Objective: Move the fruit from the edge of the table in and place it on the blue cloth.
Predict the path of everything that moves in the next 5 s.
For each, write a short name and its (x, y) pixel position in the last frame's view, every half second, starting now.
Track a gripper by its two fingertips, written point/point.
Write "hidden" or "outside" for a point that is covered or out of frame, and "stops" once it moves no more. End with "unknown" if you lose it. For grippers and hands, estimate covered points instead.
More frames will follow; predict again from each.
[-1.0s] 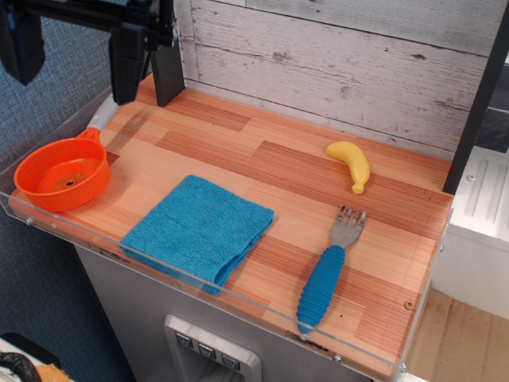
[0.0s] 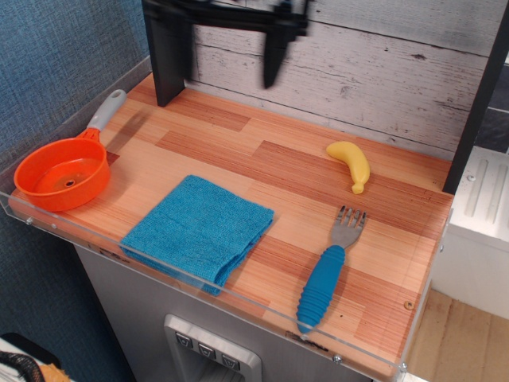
yellow toy banana: (352, 163) (352, 163) (352, 163) (351, 163) (350, 162) (341, 156) (313, 132) (246, 155) (200, 193) (191, 211) (187, 224)
black two-finger gripper: (186, 80)/(268, 88) (273, 115)/(338, 111) (325, 142)/(382, 140) (323, 162)/(377, 159) (328, 178)/(372, 177) (331, 172)/(359, 172) (303, 146)/(331, 148) (235, 170)/(265, 169) (189, 209)/(221, 205) (174, 225)/(215, 217) (161, 232)/(218, 220)

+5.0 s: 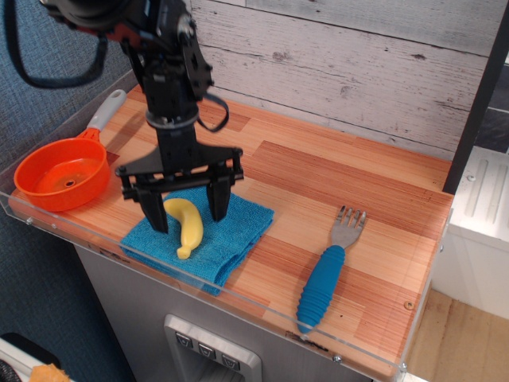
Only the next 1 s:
black two-finger gripper: (161, 232)/(218, 220) (147, 186)/(213, 181) (130, 120)/(194, 123)

